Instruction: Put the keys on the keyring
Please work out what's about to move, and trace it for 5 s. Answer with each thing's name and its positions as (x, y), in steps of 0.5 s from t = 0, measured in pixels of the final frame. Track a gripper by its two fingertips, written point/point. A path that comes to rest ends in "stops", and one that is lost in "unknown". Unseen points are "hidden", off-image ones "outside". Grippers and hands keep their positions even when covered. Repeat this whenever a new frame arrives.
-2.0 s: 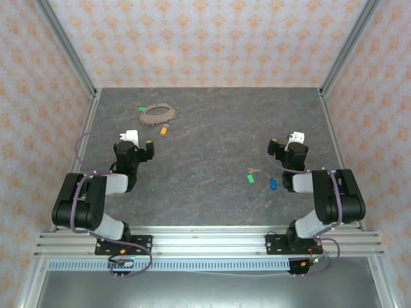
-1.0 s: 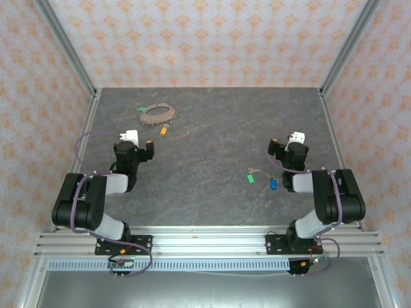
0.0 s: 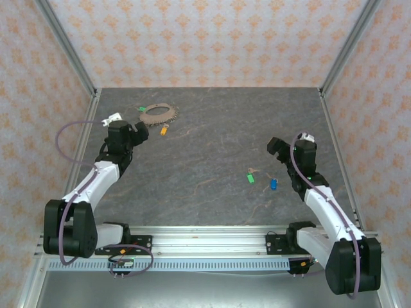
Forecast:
metal keyring plate: (159, 114) (159, 114) (159, 115) (162, 126) (167, 142) (168, 149) (168, 149) (169, 152) (171, 158) (181, 165) (191, 173)
key with yellow tag: (164, 130) (164, 130) (164, 130) (168, 138) (171, 154) (171, 163) (170, 163) (172, 166) (175, 172) (185, 180) (195, 188)
robot's left gripper: (118, 136)/(139, 126) (143, 116)/(161, 107) (160, 109)/(175, 102) (163, 119)/(178, 112) (171, 145)/(185, 136) (172, 151)/(186, 141) (165, 132)/(180, 125) (165, 145)/(180, 139) (167, 157)/(180, 150) (185, 170)/(195, 162) (178, 163)/(190, 156)
robot's right gripper: (275, 141)/(293, 151) (267, 140)/(279, 155) (257, 137)/(268, 150) (254, 135)/(265, 147) (240, 149)/(251, 158) (229, 158)/(239, 165) (216, 157)/(227, 162) (212, 159)/(223, 165) (208, 160)/(218, 166) (208, 163)/(216, 168) (210, 167)/(217, 172)

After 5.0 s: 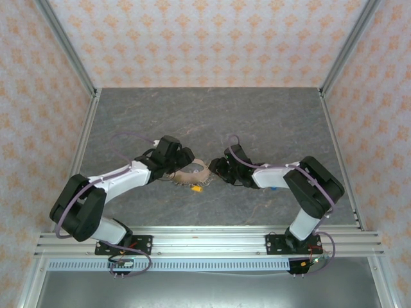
metal keyring plate: (191, 173) (191, 173) (191, 173) (190, 173) (193, 165) (198, 152) (201, 155) (202, 158) (202, 157) (193, 142) (189, 135)
key with yellow tag: (195, 188) (195, 188) (195, 188) (195, 189) hidden hidden (207, 172) (210, 176) (211, 173) (205, 152) (203, 146)
key with green tag: hidden hidden hidden hidden hidden hidden hidden (184, 176) (182, 177) (181, 173) (179, 169)
robot's left gripper: (179, 163)/(190, 156) (173, 169)/(182, 164) (174, 169)/(183, 163) (174, 167)/(183, 162) (171, 164)/(186, 157) (157, 143)/(178, 141) (175, 136)/(194, 145) (184, 138)/(198, 147) (198, 153)/(198, 153) (188, 141)/(189, 141) (184, 134)/(184, 134)
robot's right gripper: (211, 167)/(217, 172) (209, 168)/(215, 172) (206, 171)/(211, 174) (205, 171)/(208, 173) (208, 167)/(208, 167) (219, 145)/(219, 145) (216, 141)/(216, 141) (217, 144)/(217, 144) (216, 138)/(216, 138) (229, 127)/(240, 122) (221, 151)/(227, 145)

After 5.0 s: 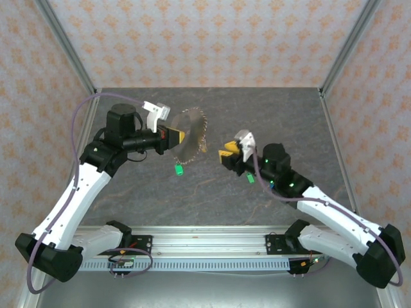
key with yellow tag: (203, 146) (203, 149) (201, 149) (200, 149) (200, 153) (200, 153) (199, 155) (196, 155) stops
key with green tag: (179, 169) (173, 164) (172, 162) (170, 161) (169, 161) (170, 162) (168, 162) (165, 161) stops
robot's right gripper: (220, 151)/(226, 146) (201, 159)/(204, 155) (198, 156)/(201, 152) (197, 149)/(201, 146) (200, 154)/(203, 151) (198, 153)/(201, 150) (194, 155)/(196, 153) (201, 161)/(203, 159) (191, 156)/(194, 152) (193, 152)/(195, 150) (192, 152)/(193, 151)

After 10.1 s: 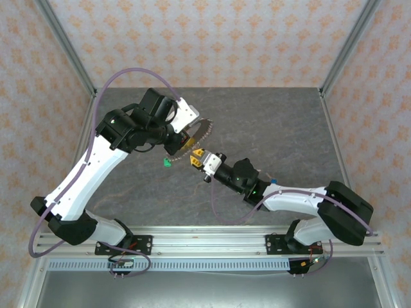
metal keyring plate: (189, 139) (189, 139) (190, 140) (191, 140) (191, 140) (191, 138) (191, 139) (189, 147) (192, 163) (203, 177) (203, 183)
key with yellow tag: (195, 153) (196, 153) (197, 153) (198, 153) (198, 152) (200, 152) (203, 154) (203, 159) (209, 161) hidden hidden
key with green tag: (167, 162) (168, 163) (168, 163) (169, 163) (169, 163) (171, 163) (176, 165) (177, 168) (182, 178) hidden hidden
robot's left gripper: (187, 137)/(187, 137) (188, 138)/(189, 138) (189, 138)/(189, 138) (189, 138)/(189, 138) (189, 138)/(189, 138) (188, 134)/(188, 134) (186, 136)/(187, 136) (180, 137)/(186, 138) (175, 154)/(184, 154) (162, 157)/(175, 154) (150, 153)/(163, 149)
robot's right gripper: (192, 155)/(194, 152) (194, 155)/(197, 151) (196, 153)/(198, 150) (196, 153)/(198, 151) (194, 150)/(196, 148) (200, 147)/(200, 147) (202, 150)/(202, 150) (202, 155)/(202, 155) (208, 159)/(208, 159) (202, 171)/(202, 171) (201, 189)/(201, 189)

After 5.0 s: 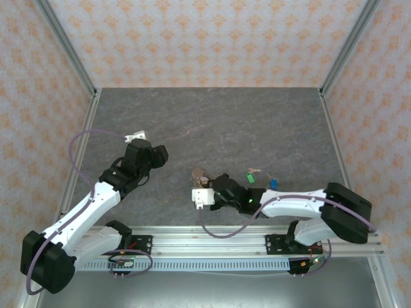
metal keyring plate: (203, 183) (198, 179) (196, 180) (194, 181) (193, 176) (204, 179) (204, 180) stops
key with yellow tag: hidden hidden hidden hidden (203, 168) (207, 171) (211, 170) (210, 173) stops
key with green tag: hidden (186, 182) hidden hidden (180, 193) (210, 192) (206, 191) (207, 194) (212, 195) (210, 196) (208, 197)
robot's left gripper: (150, 153)/(163, 149) (155, 152)/(163, 150) (149, 155)/(158, 152) (143, 155)/(153, 152) (162, 151)/(169, 151) (178, 150)/(187, 152) (192, 161)/(196, 167) (202, 170)/(202, 173) (205, 177)/(205, 180) (202, 172)/(203, 176) (202, 172)/(204, 177)
robot's right gripper: (201, 188)/(201, 188) (202, 171)/(202, 171) (188, 181)/(188, 181) (193, 181)/(193, 181) (201, 167)/(201, 167) (205, 169)/(205, 169) (208, 170)/(208, 170) (208, 174)/(208, 174) stops

